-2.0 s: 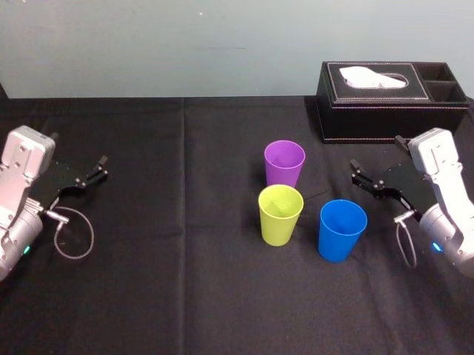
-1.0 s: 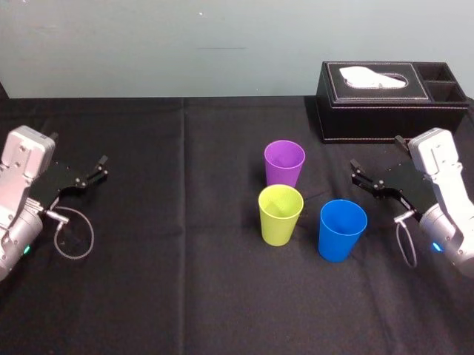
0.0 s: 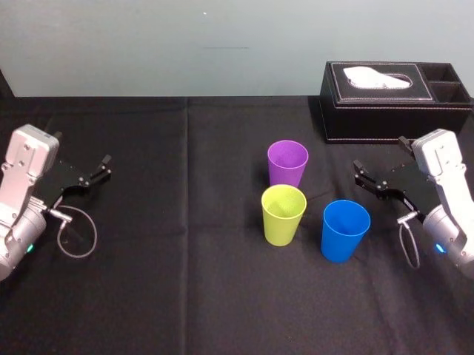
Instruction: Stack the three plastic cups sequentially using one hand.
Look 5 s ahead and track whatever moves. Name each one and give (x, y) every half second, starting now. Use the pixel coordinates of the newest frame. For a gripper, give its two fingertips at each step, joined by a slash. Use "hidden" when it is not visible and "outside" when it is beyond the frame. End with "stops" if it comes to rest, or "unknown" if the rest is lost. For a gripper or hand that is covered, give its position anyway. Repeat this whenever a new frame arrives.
robot's right gripper: (356, 162)/(398, 141) (356, 162)/(398, 141) (356, 162)/(398, 141) (357, 155)/(399, 135) (366, 157)/(411, 138) (386, 200)/(429, 181) (382, 246)/(424, 224) (358, 256)/(398, 233) (338, 250)/(377, 228) (328, 237)/(367, 215) (321, 233)/(359, 211)

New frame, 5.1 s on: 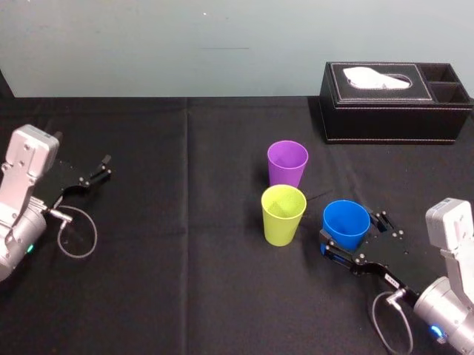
blue plastic cup: (344, 230) (344, 230) (343, 230) (344, 225) (352, 196) (348, 146) (328, 138) (309, 130) (294, 126) (288, 128) (284, 131)
robot's right gripper: (320, 232)/(358, 211) (314, 229)/(352, 209) (316, 228)/(349, 210) (319, 224)/(348, 209) (331, 193)/(360, 178) (325, 142)/(353, 128) (306, 124)/(334, 110) (288, 122)/(315, 109) (275, 120)/(302, 108) (270, 123)/(296, 110) (266, 126)/(292, 113)

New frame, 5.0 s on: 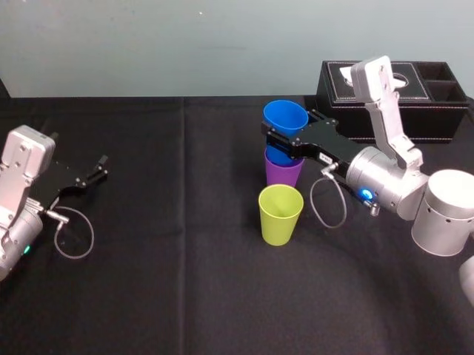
blue plastic cup: (284, 131) (284, 135) (287, 143) (287, 149) (288, 151) (288, 159) stops
robot's right gripper: (266, 126)/(292, 113) (266, 130)/(292, 118) (267, 137)/(292, 125) (267, 144)/(292, 132) (267, 145)/(293, 133) (264, 147)/(297, 132) (275, 146)/(309, 126) (318, 195)/(353, 169) (314, 249)/(346, 218) (292, 244)/(323, 214) (272, 233)/(303, 205)

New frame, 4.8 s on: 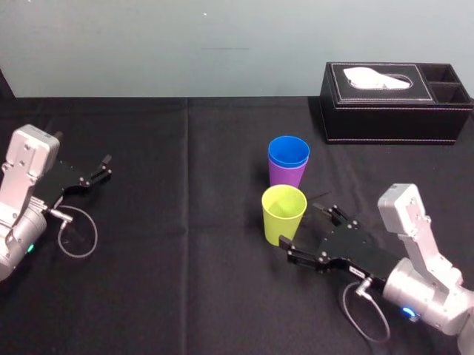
lime green plastic cup: (283, 214) (283, 214) (283, 214) (281, 214) (280, 213) (281, 212) (289, 186) (299, 153) (306, 127) (301, 118) (297, 121)
robot's right gripper: (279, 238)/(310, 210) (266, 229)/(296, 202) (258, 223)/(289, 196) (255, 220)/(286, 194) (258, 217)/(283, 196) (261, 215)/(283, 195) (267, 198)/(291, 177) (279, 155)/(304, 135) (283, 127)/(309, 110) (279, 117)/(304, 102) (276, 115)/(301, 101)

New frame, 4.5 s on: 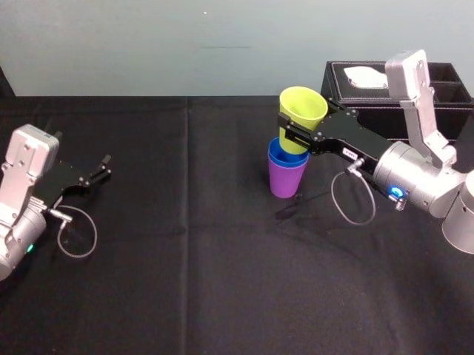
lime green plastic cup: (301, 118) (297, 121) (294, 124) (291, 128) (289, 134) (288, 137) (288, 140) (287, 144) (288, 146) (289, 149) (289, 152)
robot's right gripper: (279, 117)/(304, 102) (276, 115)/(301, 101) (273, 121)/(297, 107) (270, 127)/(294, 113) (268, 133)/(292, 118) (268, 135)/(292, 121) (267, 136)/(291, 122) (266, 141)/(290, 126) (270, 145)/(293, 130) (270, 149)/(293, 134) (268, 150)/(294, 133)

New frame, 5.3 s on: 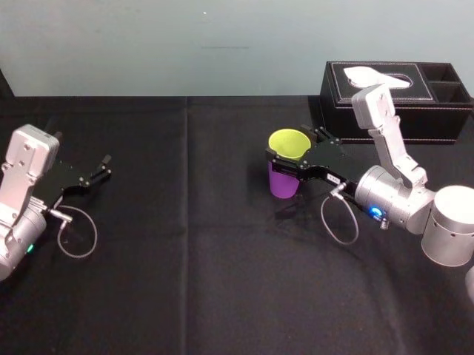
robot's right gripper: (266, 152)/(298, 131) (272, 142)/(306, 121) (319, 143)/(360, 128) (350, 157)/(395, 146) stops

